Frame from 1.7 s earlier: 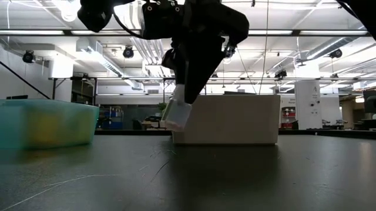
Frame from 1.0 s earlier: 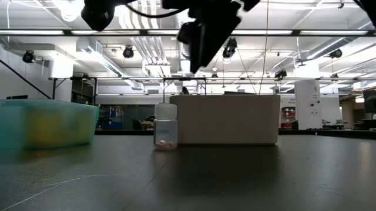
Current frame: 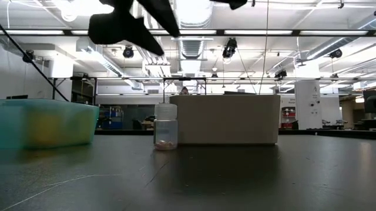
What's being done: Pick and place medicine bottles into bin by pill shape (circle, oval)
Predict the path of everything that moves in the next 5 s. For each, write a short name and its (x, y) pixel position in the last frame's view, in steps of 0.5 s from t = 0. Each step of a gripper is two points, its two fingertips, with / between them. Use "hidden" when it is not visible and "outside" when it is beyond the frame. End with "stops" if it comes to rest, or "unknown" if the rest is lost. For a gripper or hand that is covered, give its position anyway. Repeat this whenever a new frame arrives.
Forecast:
clear pill bottle with white cap: (166, 127) (166, 127) (166, 127) (166, 127) (166, 121) (129, 89) (52, 65) (15, 102) (8, 119) hidden hidden
left gripper: (163, 55)/(178, 36) (161, 78)/(178, 64) (158, 100)/(177, 92) (154, 120)/(181, 112) (154, 117)/(179, 111) (118, 83)/(139, 82) (43, 55)/(63, 60) (7, 89)/(27, 94) (2, 101)/(21, 102) (28, 86)/(43, 83) (87, 66)/(94, 60)
right gripper: outside outside (227, 26)/(227, 23) (227, 26)/(227, 23) (227, 26)/(227, 23) (227, 25)/(226, 22) (227, 24)/(226, 21) (227, 24)/(226, 21) (227, 24)/(226, 21) (227, 30)/(226, 27) (228, 44)/(227, 41)

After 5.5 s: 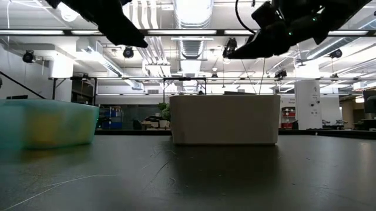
left gripper: (147, 46)/(145, 38) (131, 39)/(130, 34) (114, 30)/(114, 28) (99, 26)/(99, 24) (98, 47)/(98, 45) (98, 55)/(98, 52) stops
right gripper: (229, 58)/(228, 56) (252, 44)/(252, 41) (277, 23)/(277, 22) (298, 3)/(299, 2) (297, 17)/(298, 15) (295, 31)/(296, 28) (293, 44)/(294, 42) (291, 53)/(293, 50) stops

